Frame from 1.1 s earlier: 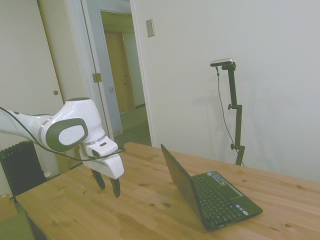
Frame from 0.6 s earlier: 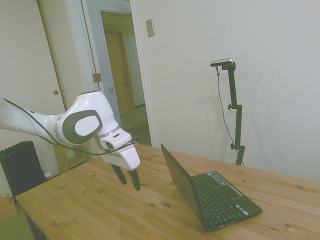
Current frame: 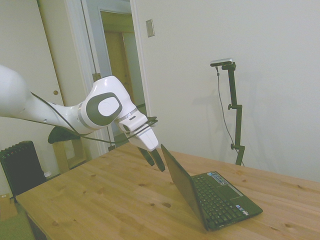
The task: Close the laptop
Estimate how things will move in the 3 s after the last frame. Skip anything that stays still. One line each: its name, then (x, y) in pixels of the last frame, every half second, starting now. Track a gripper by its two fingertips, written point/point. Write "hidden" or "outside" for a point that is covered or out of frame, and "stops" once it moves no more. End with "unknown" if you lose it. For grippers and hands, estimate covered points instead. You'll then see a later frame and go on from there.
black laptop: (209, 194) (209, 194) (209, 194) (210, 193) (212, 193) (216, 195) (218, 200)
gripper: (162, 168)/(153, 163) (168, 168)/(160, 162) (170, 167)/(165, 163) (180, 165)/(178, 163) (208, 173)/(208, 173) (229, 182)/(229, 182) (227, 190)/(227, 190)

